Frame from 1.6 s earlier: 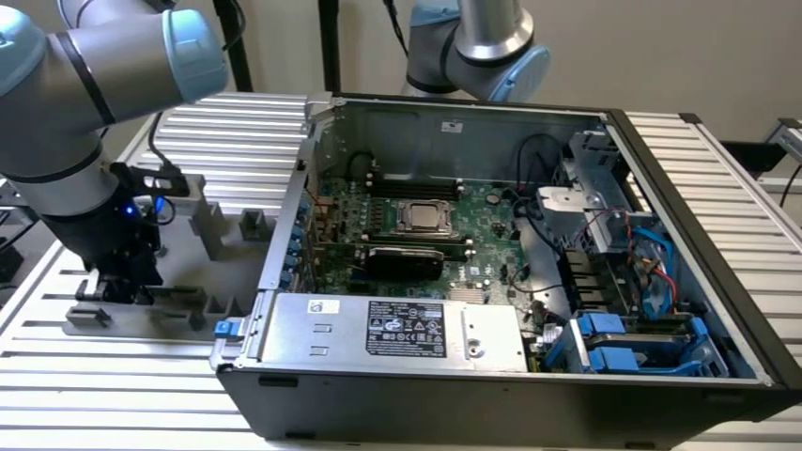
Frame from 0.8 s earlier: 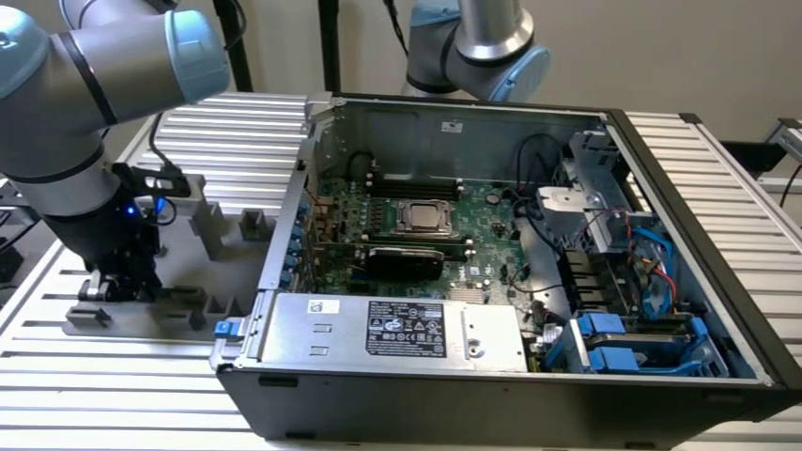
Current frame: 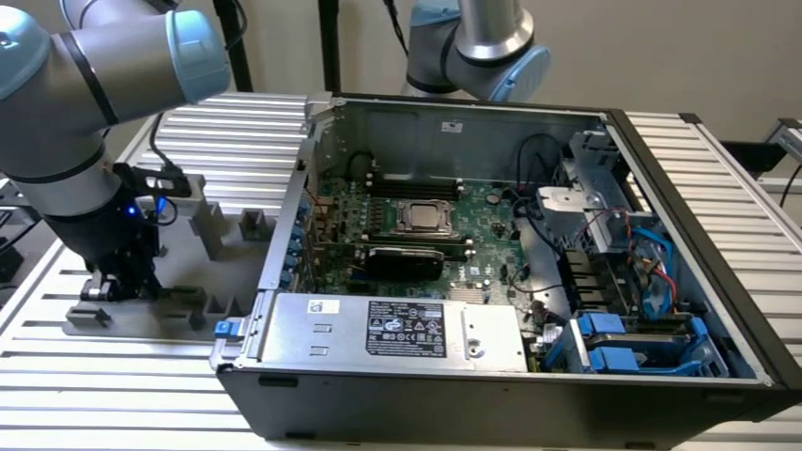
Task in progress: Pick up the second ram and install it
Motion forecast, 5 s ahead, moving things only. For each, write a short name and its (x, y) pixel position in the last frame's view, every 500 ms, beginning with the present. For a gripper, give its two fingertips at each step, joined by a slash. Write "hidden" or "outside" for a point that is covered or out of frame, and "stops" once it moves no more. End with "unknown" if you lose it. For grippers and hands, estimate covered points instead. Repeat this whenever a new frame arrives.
green RAM stick: (149, 293) (149, 293) (149, 293) (149, 293) (147, 290) (144, 286) (139, 279) (132, 270) (125, 261) (119, 248) (117, 234)
gripper: (155, 288)/(150, 298) (153, 291)/(151, 296) (153, 292)/(152, 295) (153, 292)/(152, 295) (152, 291)/(151, 294) (150, 287)/(148, 290) (146, 281)/(144, 284) (139, 272)/(138, 275) (132, 260)/(130, 263) (126, 248)/(125, 251) (124, 235)/(123, 237)

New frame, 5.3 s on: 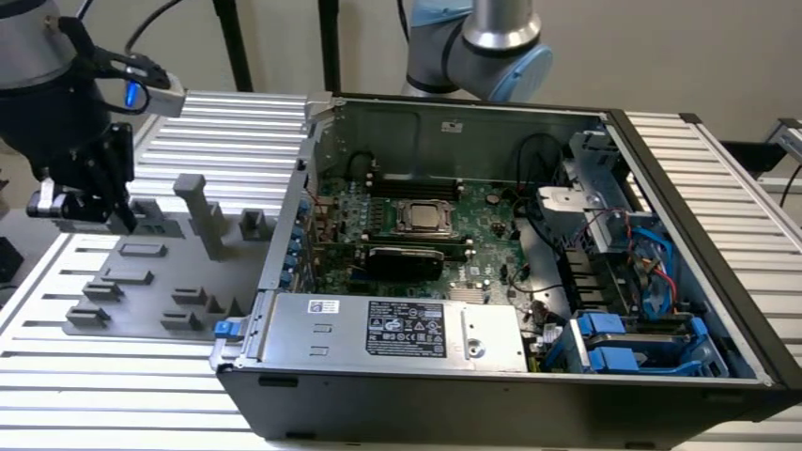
green RAM stick: (119, 225) (126, 210) (138, 195) (154, 180) (178, 178) (201, 176) (225, 174) (248, 172) (269, 170) (290, 169) (310, 167)
gripper: (127, 226)/(126, 229) (138, 212)/(136, 215) (150, 196)/(149, 199) (167, 181)/(165, 184) (188, 175)/(187, 177) (212, 173)/(211, 176) (237, 173)/(236, 176) (262, 173)/(261, 176) (286, 173)/(285, 176) (307, 173)/(306, 176) (324, 172)/(323, 174)

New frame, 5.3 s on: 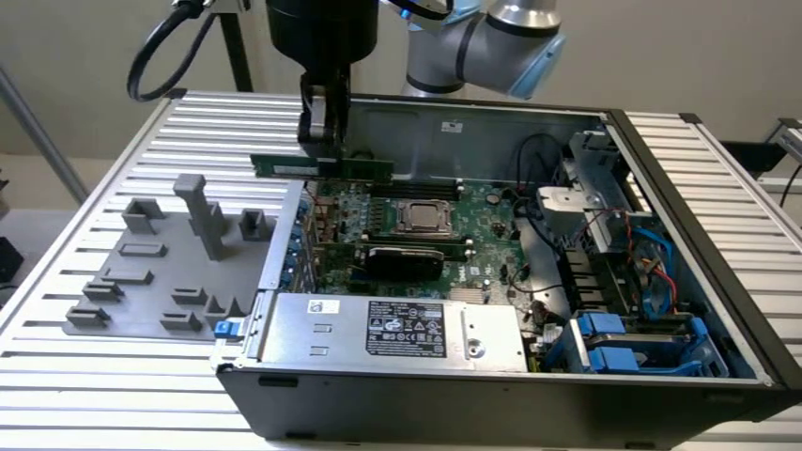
green RAM stick: (322, 167) (336, 165) (352, 161) (366, 159) (380, 158) (392, 157) (404, 157) (417, 158) (426, 159) stops
gripper: (333, 170)/(333, 173) (347, 167)/(347, 169) (361, 163)/(361, 166) (375, 161)/(374, 163) (387, 159)/(387, 162) (400, 158)/(400, 161) (411, 159)/(411, 161) (426, 159)/(426, 162) (434, 159)/(434, 161) stops

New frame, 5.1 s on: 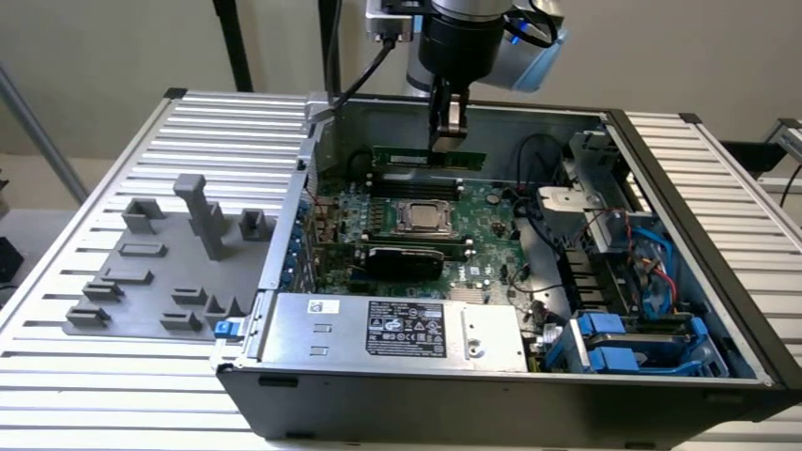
green RAM stick: (429, 159) (429, 159) (428, 162) (426, 167) (424, 173) (422, 178) (421, 184) (420, 189) (420, 196) (419, 203) (419, 209)
gripper: (436, 159)/(436, 161) (436, 159)/(436, 161) (436, 162)/(436, 164) (434, 168)/(434, 170) (432, 174)/(432, 176) (429, 179)/(429, 181) (428, 185)/(428, 187) (427, 190)/(427, 192) (427, 197)/(427, 199) (426, 204)/(426, 206) (426, 209)/(426, 212)

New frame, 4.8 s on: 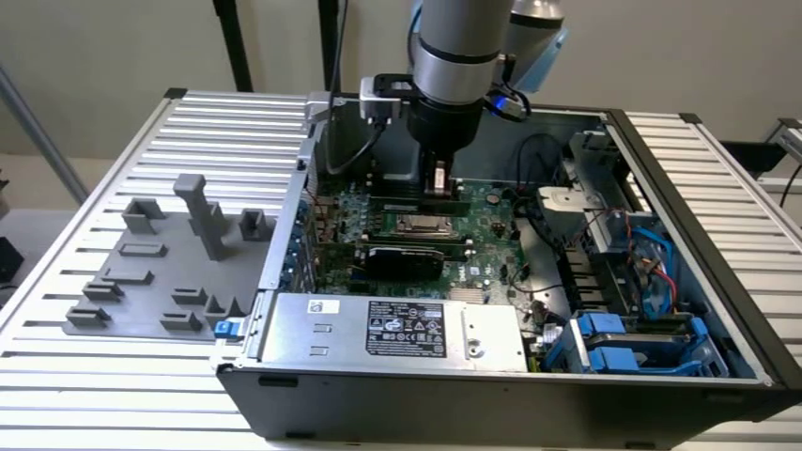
green RAM stick: (419, 207) (419, 212) (418, 217) (418, 220) (418, 223) (418, 226) (417, 229) stops
gripper: (426, 207)/(426, 209) (425, 213)/(425, 215) (425, 219)/(425, 221) (424, 225)/(425, 227) (425, 227)/(425, 229) stops

